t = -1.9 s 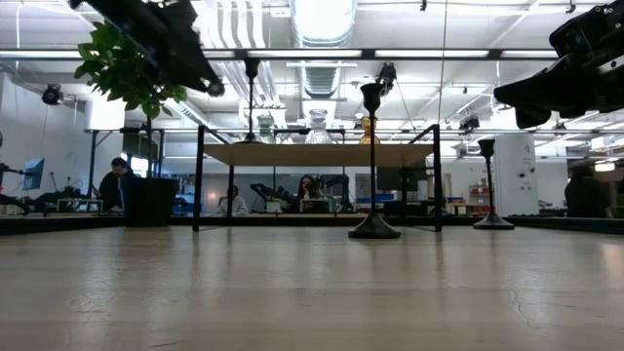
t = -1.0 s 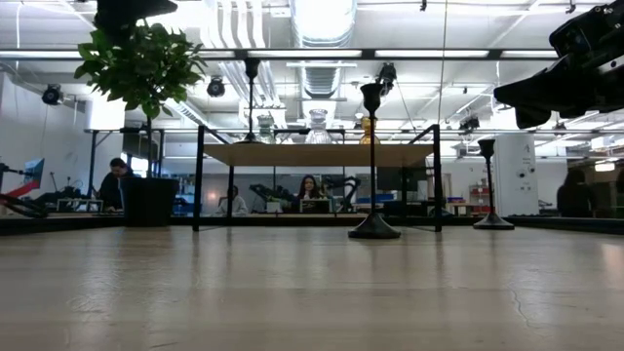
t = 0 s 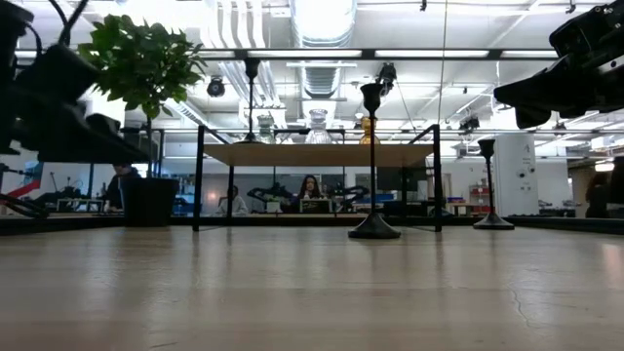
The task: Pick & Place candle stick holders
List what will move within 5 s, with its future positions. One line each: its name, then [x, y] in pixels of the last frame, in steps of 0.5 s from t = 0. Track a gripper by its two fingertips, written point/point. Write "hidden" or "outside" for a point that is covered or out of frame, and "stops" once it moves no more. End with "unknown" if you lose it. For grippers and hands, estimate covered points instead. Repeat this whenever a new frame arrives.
robot's left gripper: [151, 151]/[138, 151] [142, 172]/[134, 167] [142, 172]/[133, 167] [144, 158]/[136, 150] [141, 91]/[121, 78] [165, 102]/[156, 92] [169, 103]/[164, 96] stops
robot's right gripper: [492, 96]/[492, 96] [492, 95]/[492, 95] [492, 96]/[492, 96] [492, 96]/[492, 96] [492, 96]/[492, 96] [492, 96]/[492, 96] [492, 96]/[492, 96] [486, 94]/[486, 94] [497, 80]/[497, 80] [501, 115]/[515, 123] [503, 169]/[520, 172]

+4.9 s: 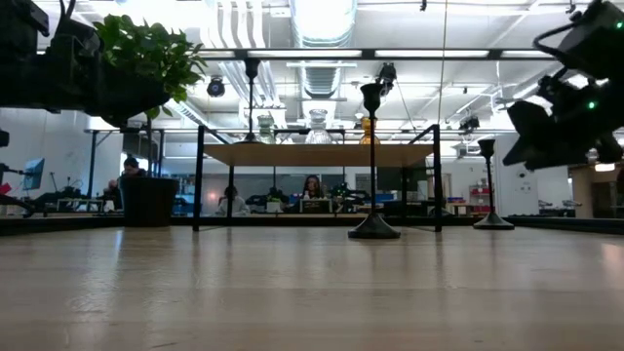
short black candlestick holder: [491, 185] [491, 185] [491, 185] [491, 185] [491, 185] [491, 185] [491, 184] [492, 169] [494, 149] [498, 105] [484, 56]
robot's right gripper: [504, 162]/[522, 166] [498, 162]/[512, 164] [496, 168]/[515, 169] [483, 177]/[508, 177] [479, 186]/[499, 185] [474, 185]/[489, 185] [481, 186]/[482, 186] [479, 179]/[479, 179] [481, 160]/[482, 160] [500, 107]/[500, 107] [486, 52]/[486, 53]

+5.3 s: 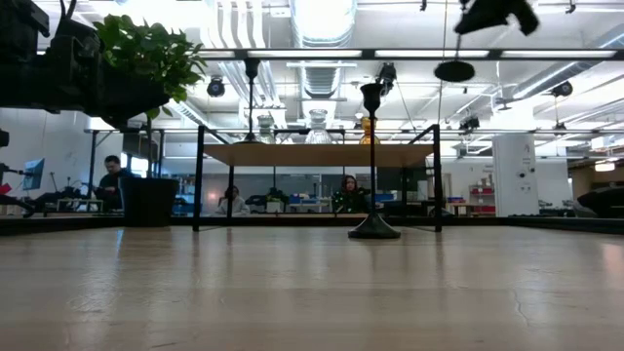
short black candlestick holder: [458, 38] [410, 38] [399, 56] [387, 73] [380, 89] [379, 98] [378, 102] stops
robot's right gripper: [456, 35]/[456, 35] [406, 33]/[406, 33] [383, 44]/[384, 45] [375, 66]/[375, 66] [377, 87]/[378, 87] [373, 98]/[373, 98] [374, 105]/[374, 105] [373, 108]/[373, 108] [375, 109]/[375, 109] [373, 111]/[378, 113] [370, 111]/[384, 116]

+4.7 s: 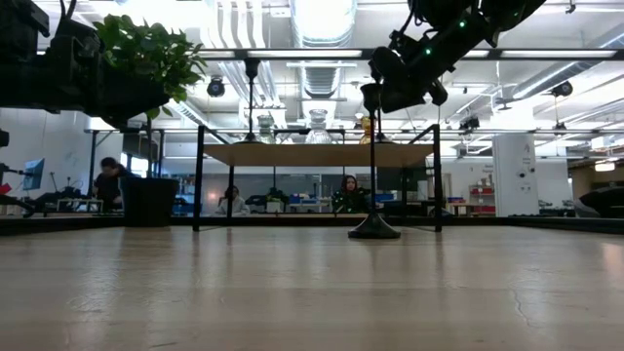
tall black candlestick holder: [373, 161] [373, 161] [373, 161] [373, 161] [373, 161] [373, 161] [373, 161] [373, 161] [372, 161] [369, 148] [359, 122]
robot's right gripper: [371, 110]/[379, 113] [369, 111]/[385, 117] [391, 96]/[408, 102] [479, 26]/[477, 54] [494, 6]/[489, 39] [445, 79]/[458, 93] [391, 123]/[411, 131] [367, 149]/[389, 153] [358, 149]/[372, 152] [363, 153]/[364, 153] [361, 82]/[362, 82]

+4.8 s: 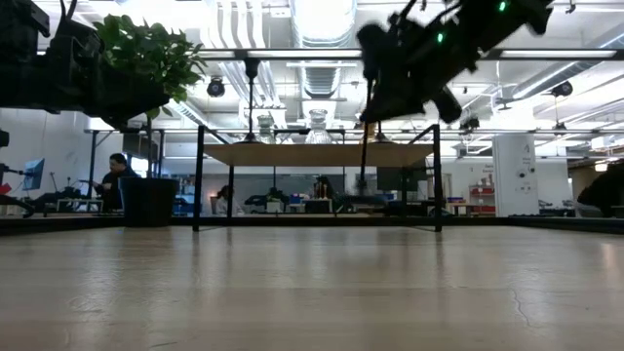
tall black candlestick holder: [366, 130] [350, 110] [335, 91] [320, 71] [316, 81] [320, 83] [385, 14] [347, 32] [309, 50] [290, 63] [299, 69]
robot's right gripper: [361, 125]/[361, 125] [359, 38]/[359, 38] [331, 48]/[331, 48] [315, 64]/[316, 64] [313, 75]/[313, 75] [315, 76]/[315, 76] outside outside [284, 31]/[285, 31] [294, 53]/[294, 53] [307, 65]/[307, 65]

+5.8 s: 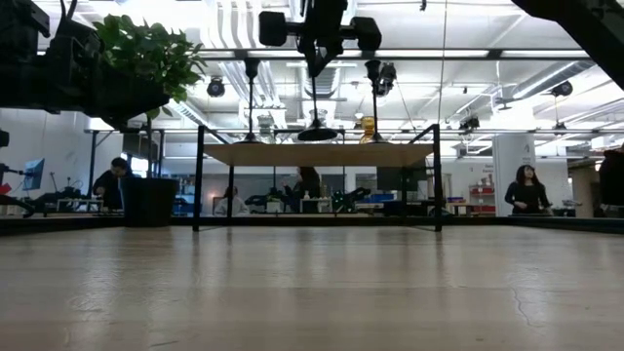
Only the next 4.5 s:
robot's right gripper: [314, 75]/[314, 75] [316, 84]/[316, 84] [318, 86]/[318, 86] [319, 89]/[319, 89] [319, 90]/[320, 90] [317, 92]/[318, 92] [312, 100]/[317, 100] [310, 99]/[322, 99] [302, 98]/[329, 100] [297, 98]/[329, 100]

